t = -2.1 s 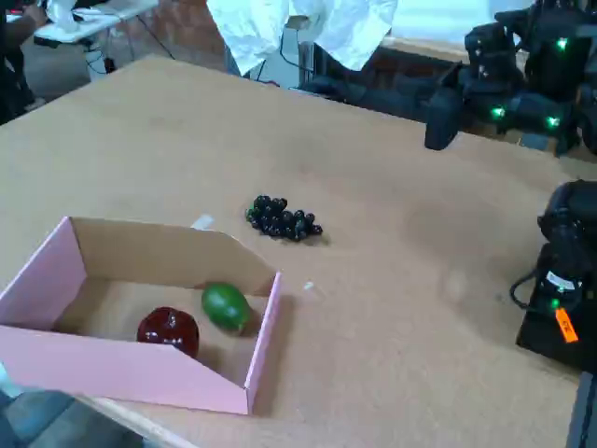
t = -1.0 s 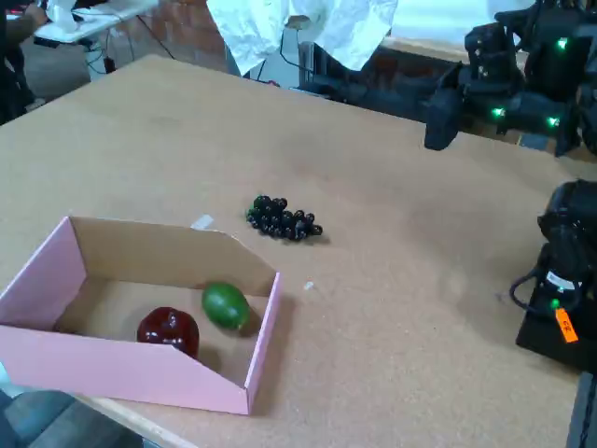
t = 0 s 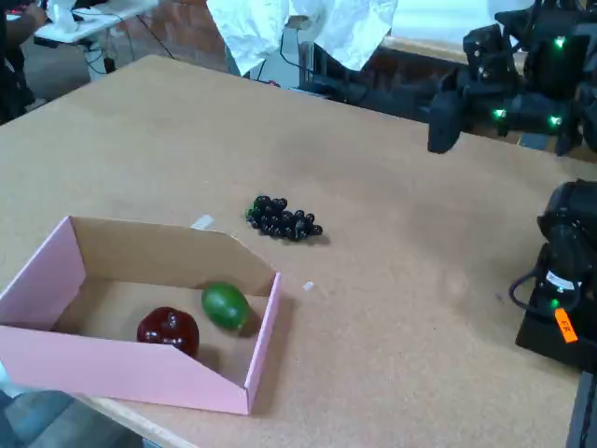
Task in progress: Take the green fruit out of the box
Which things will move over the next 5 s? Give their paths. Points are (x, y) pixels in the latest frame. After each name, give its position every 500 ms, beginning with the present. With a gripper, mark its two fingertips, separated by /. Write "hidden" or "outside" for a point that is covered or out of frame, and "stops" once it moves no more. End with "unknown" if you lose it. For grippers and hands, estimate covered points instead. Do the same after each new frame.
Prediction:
gripper: (391, 93)/(391, 93) (380, 97)/(380, 97) (369, 123)/(369, 123) (350, 144)/(350, 144) (330, 167)/(330, 167) (311, 174)/(311, 174) (291, 185)/(291, 185) (264, 191)/(264, 191) (249, 190)/(249, 190) (236, 188)/(235, 188) (230, 201)/(230, 201)

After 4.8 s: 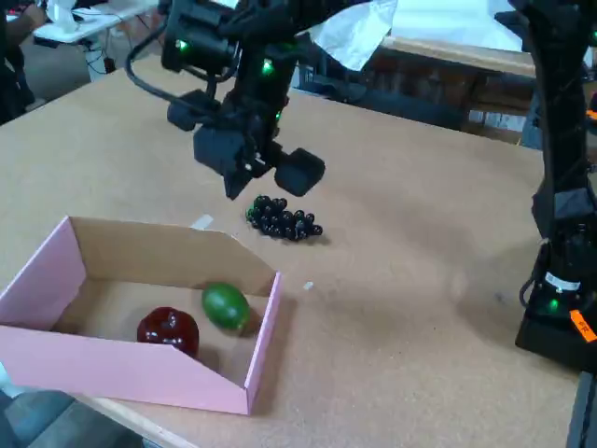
gripper: (232, 195)/(232, 195) (227, 211)/(227, 211) (225, 238)/(225, 238) (221, 257)/(221, 257) (221, 271)/(221, 271) (222, 275)/(222, 275) (234, 276)/(234, 276) (237, 284)/(237, 284) (236, 284)/(236, 284) (236, 284)/(236, 284) (251, 290)/(232, 285)

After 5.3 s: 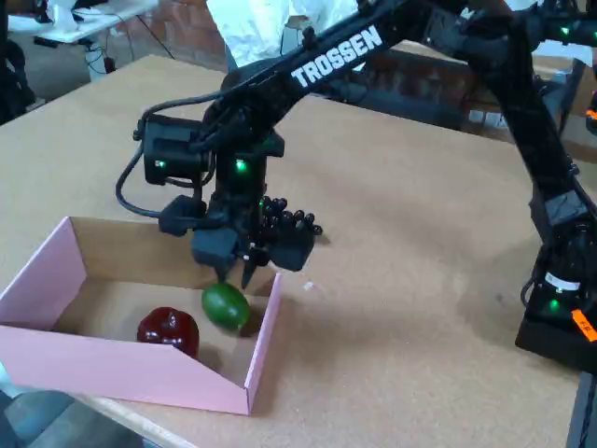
green lime: (225, 306) (225, 306) (225, 306) (225, 306) (228, 308) (232, 310) (235, 312) (236, 311) (237, 306) (237, 291) (239, 267)
gripper: (245, 288)/(223, 281) (248, 299)/(221, 291) (251, 301)/(212, 288) (253, 302)/(204, 285) (250, 302)/(197, 282) (257, 308)/(204, 291) (263, 318)/(209, 304) (258, 313)/(213, 301) (260, 311)/(214, 300) (257, 295)/(211, 282) (262, 273)/(215, 257)

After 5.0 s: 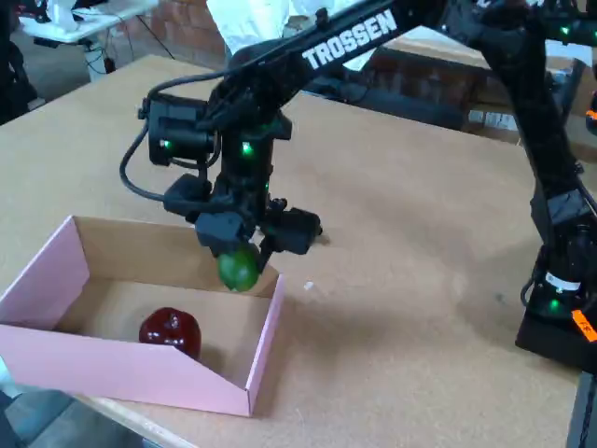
green lime: (239, 267) (250, 255) (271, 237) (285, 217) (291, 205) (296, 209) (303, 228) (314, 246) (320, 256) (323, 261) (322, 262)
gripper: (262, 273)/(215, 257) (274, 260)/(226, 242) (295, 244)/(248, 223) (307, 226)/(267, 201) (311, 210)/(277, 184) (313, 218)/(284, 192) (317, 240)/(290, 213) (328, 258)/(303, 232) (335, 270)/(311, 243) (336, 274)/(314, 247) (335, 277)/(313, 249)

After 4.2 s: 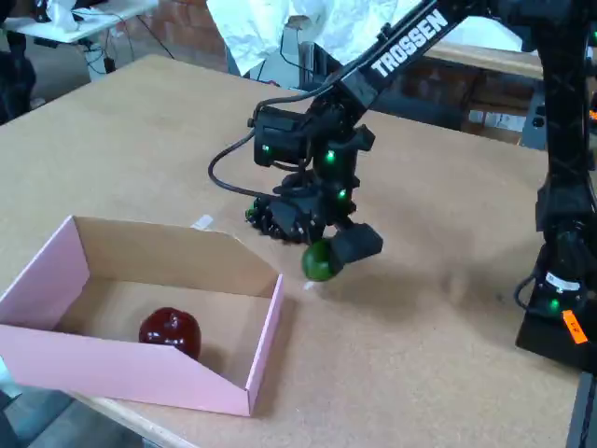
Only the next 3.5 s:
gripper: (336, 273)/(313, 245) (336, 275)/(314, 248) (335, 277)/(314, 249) (334, 278)/(315, 249) (335, 279)/(316, 250) (336, 282)/(318, 248) (337, 279)/(320, 245) (335, 261)/(319, 228)

